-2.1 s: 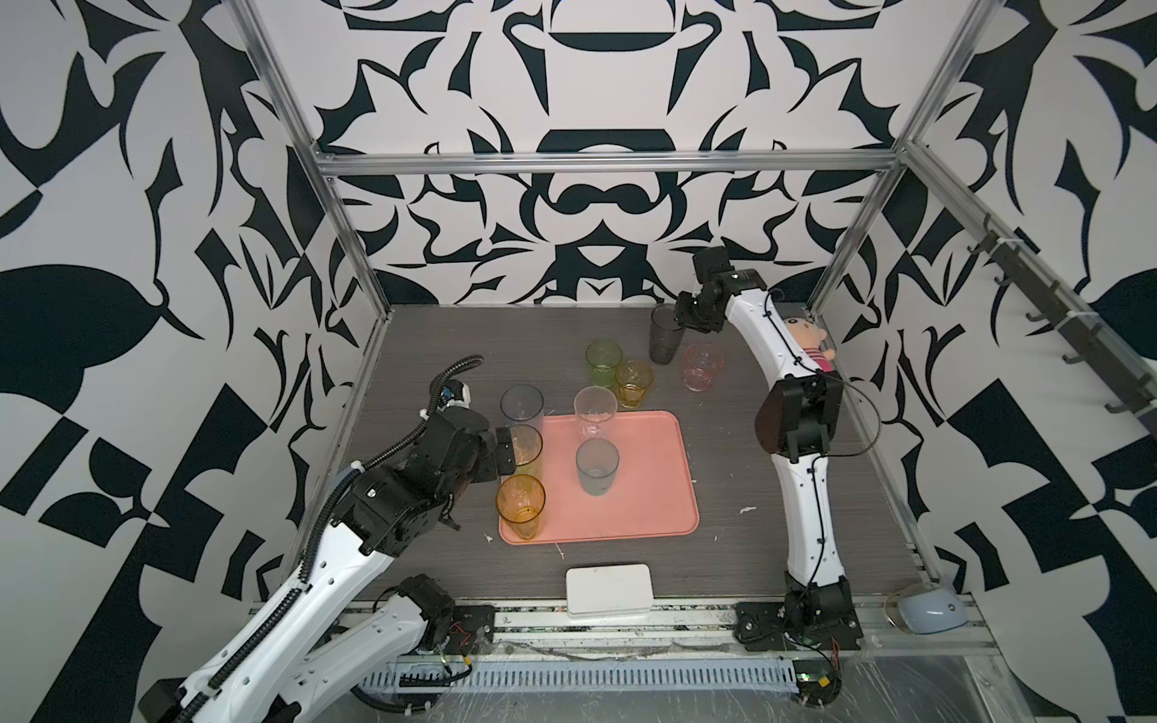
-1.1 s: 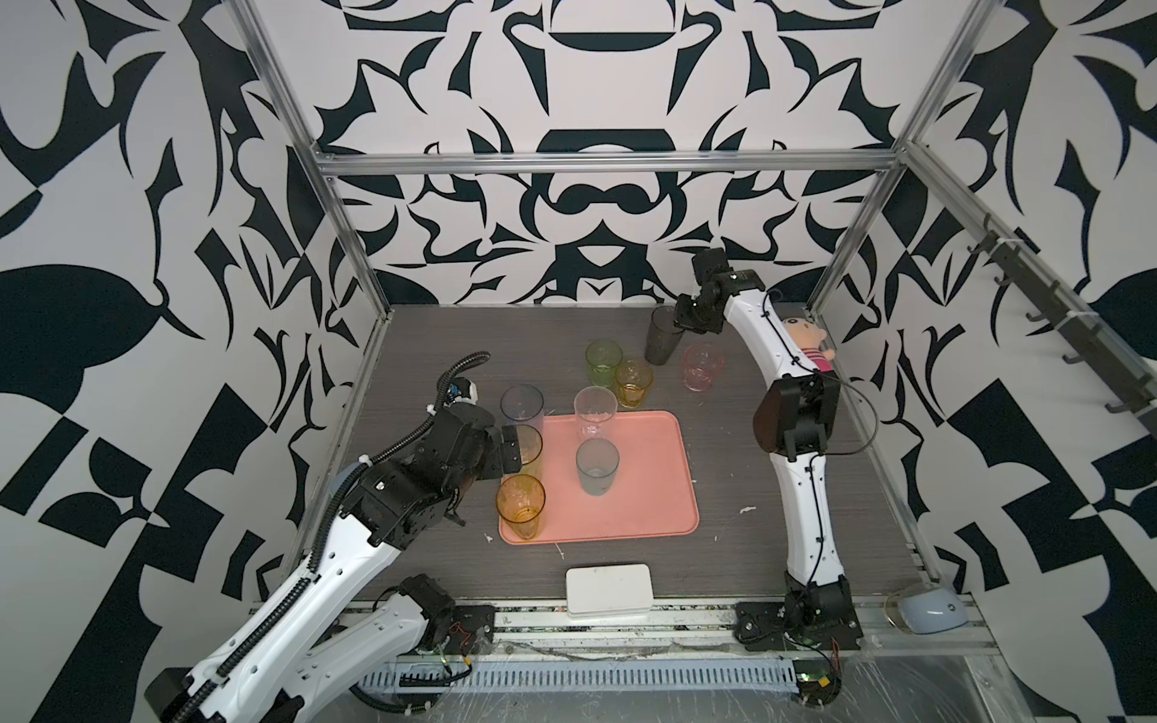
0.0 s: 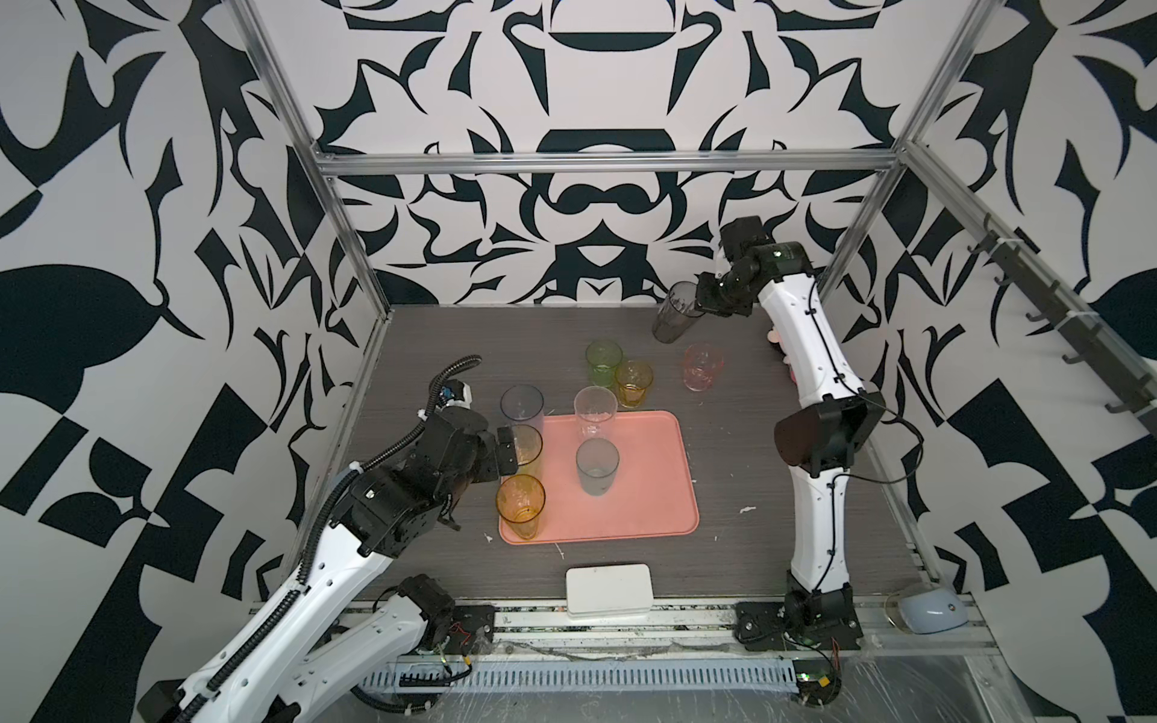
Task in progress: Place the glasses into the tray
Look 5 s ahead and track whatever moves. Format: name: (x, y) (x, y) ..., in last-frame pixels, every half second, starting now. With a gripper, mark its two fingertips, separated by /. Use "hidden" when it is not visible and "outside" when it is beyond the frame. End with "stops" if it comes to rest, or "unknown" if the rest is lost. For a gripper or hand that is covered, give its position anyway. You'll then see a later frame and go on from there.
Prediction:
dark grey glass: (678, 313) (675, 342) (665, 388) (662, 429) (653, 468) (637, 495) (618, 505) (604, 508) stops
robot's right gripper: (702, 308)/(702, 308) (693, 336)/(693, 336) (687, 378)/(688, 378) (689, 413)/(689, 413) (678, 462)/(678, 462) (664, 486)/(665, 486) (642, 494)/(642, 494) (630, 496)/(630, 496) (628, 496)/(628, 496) (626, 495)/(626, 495) (619, 498)/(627, 495)

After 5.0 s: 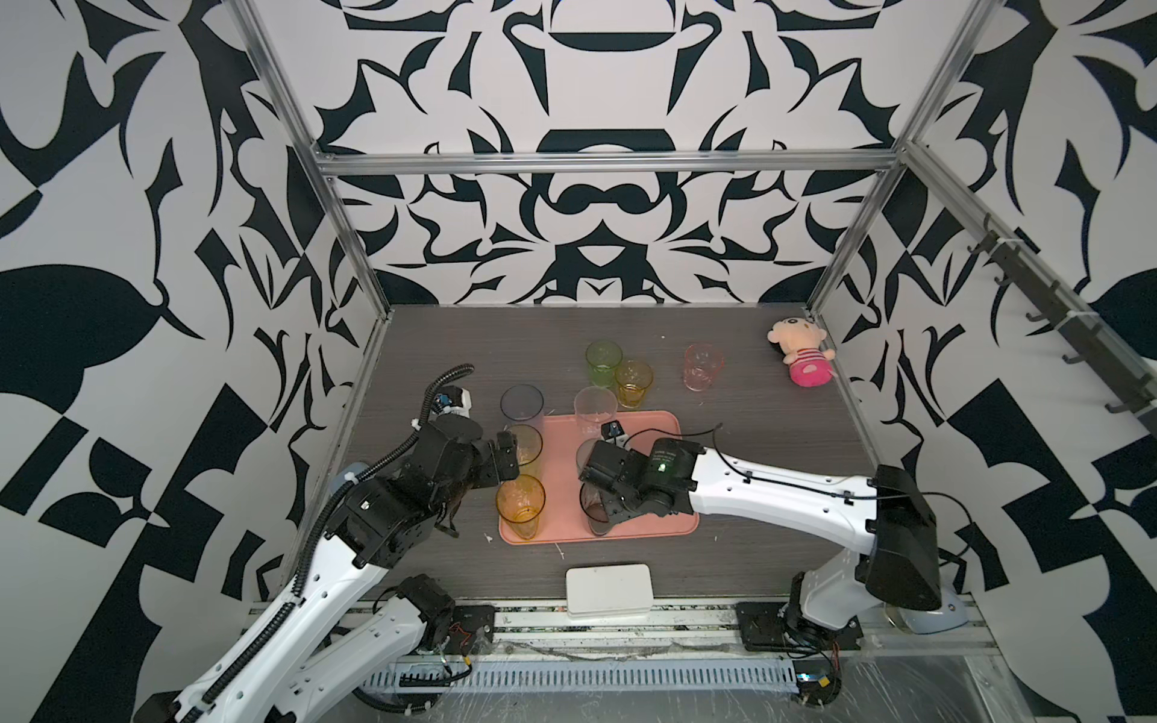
robot's right gripper: (619, 498)/(627, 495) (604, 487)/(627, 479) (604, 458)/(627, 450) (642, 409)/(666, 403) (666, 367)/(690, 363) (654, 334)/(678, 330) (631, 316)/(654, 314) (621, 333)/(642, 330) (614, 345)/(634, 343) (609, 346)/(629, 344) (608, 352)/(625, 351)

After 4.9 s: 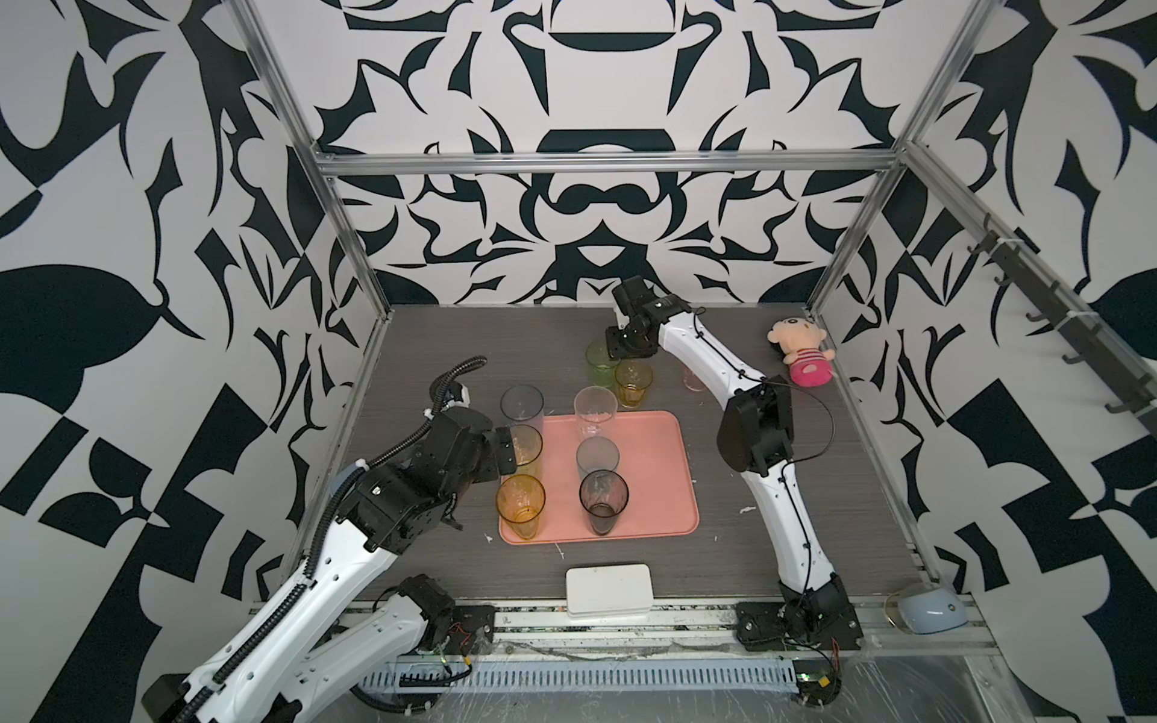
green glass: (604, 361) (604, 361) (604, 361) (602, 357) (608, 346) (620, 328) (647, 351) (650, 385) (652, 420) stops
robot's right gripper: (608, 352)/(627, 351) (609, 348)/(623, 347) (609, 351)/(621, 351) (614, 358)/(616, 358) (617, 354)/(617, 354) (635, 321)/(636, 321) (670, 351)/(670, 351) (682, 397)/(682, 397) (675, 422)/(676, 422) stops

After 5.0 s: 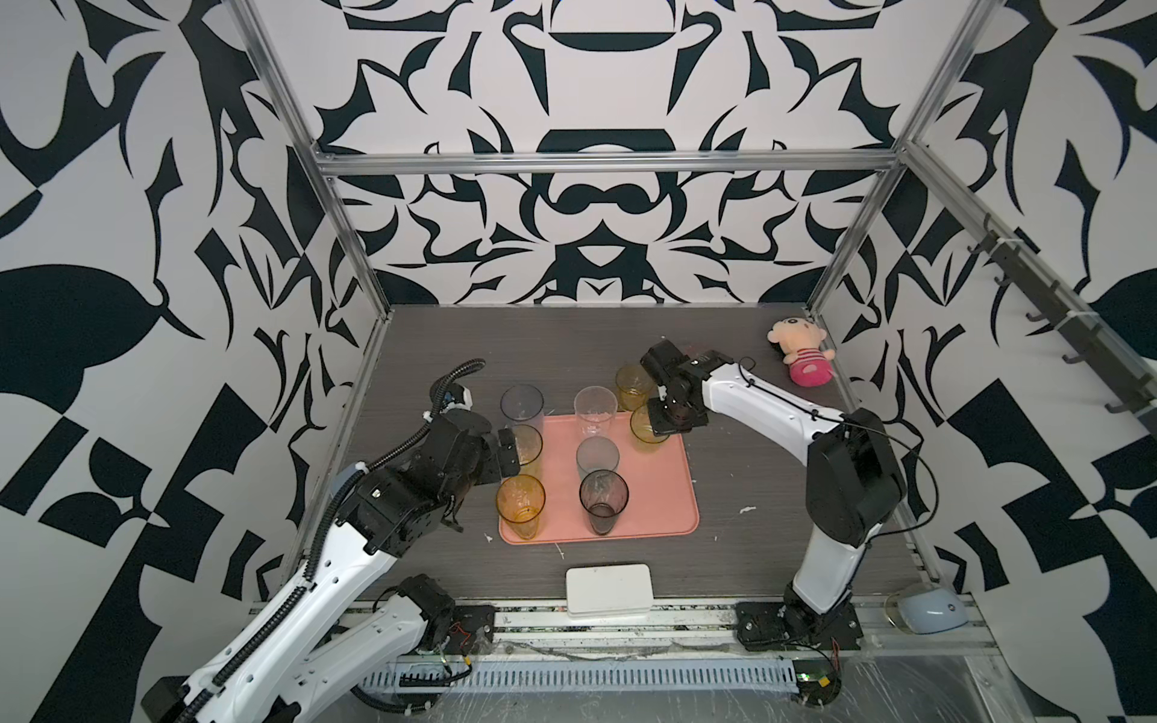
short amber glass: (633, 385) (633, 385) (633, 385) (633, 385) (633, 385) (633, 385) (633, 385) (633, 385) (632, 383) (632, 378) (650, 360)
robot's right gripper: (670, 427)/(670, 427) (669, 429)/(669, 429) (663, 431)/(672, 430) (660, 415)/(673, 414) (658, 378)/(673, 377) (651, 366)/(666, 365) (646, 373)/(660, 373) (644, 377)/(655, 377) (649, 377)/(650, 377) (652, 374)/(652, 374) (672, 354)/(673, 354)

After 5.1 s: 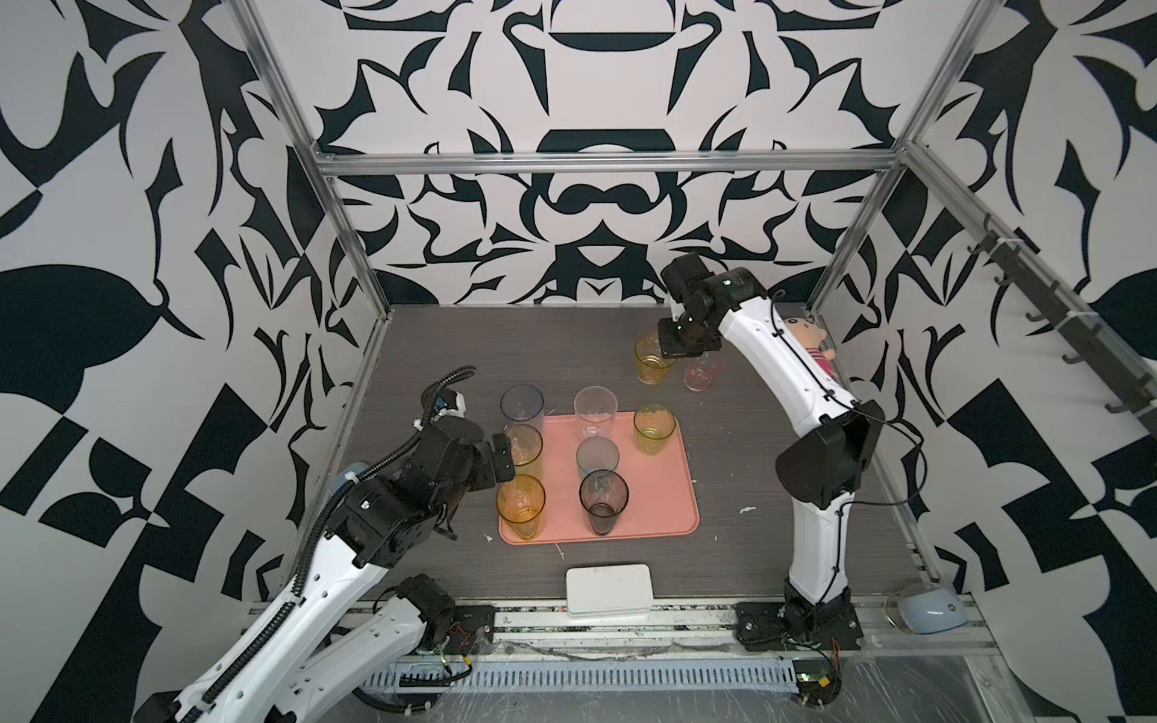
short amber glass: (653, 358) (685, 367) (687, 429) (674, 474) (661, 483) (663, 477) (662, 472) (658, 460) stops
robot's right gripper: (677, 351)/(677, 351) (711, 363)/(711, 363) (716, 421)/(716, 421) (701, 475)/(702, 475) (684, 479)/(684, 479) (687, 478)/(687, 478) (686, 472)/(686, 472) (682, 460)/(682, 460) (682, 456)/(683, 456) (677, 448)/(686, 448) (683, 419)/(696, 418)

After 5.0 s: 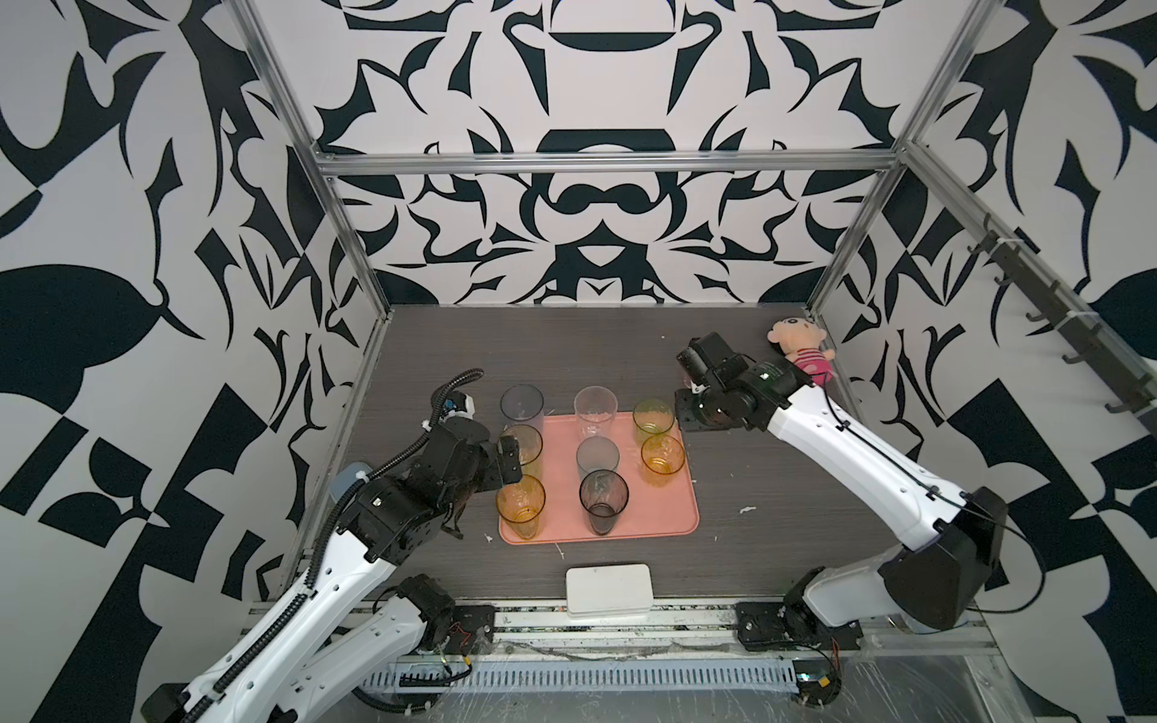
pink glass: hidden (701, 367) (701, 367) (701, 367) (701, 367) (701, 367) (701, 367) (700, 368) (705, 361) (724, 349) (739, 356)
robot's right gripper: (685, 416)/(698, 415) (711, 373)/(739, 374) (720, 346)/(748, 350) (713, 356)/(736, 361) (714, 358)/(732, 362) (714, 361)/(726, 364) (715, 363)/(722, 365) (715, 369)/(718, 370) (723, 369)/(723, 370) (746, 349)/(746, 349) (773, 373)/(773, 373)

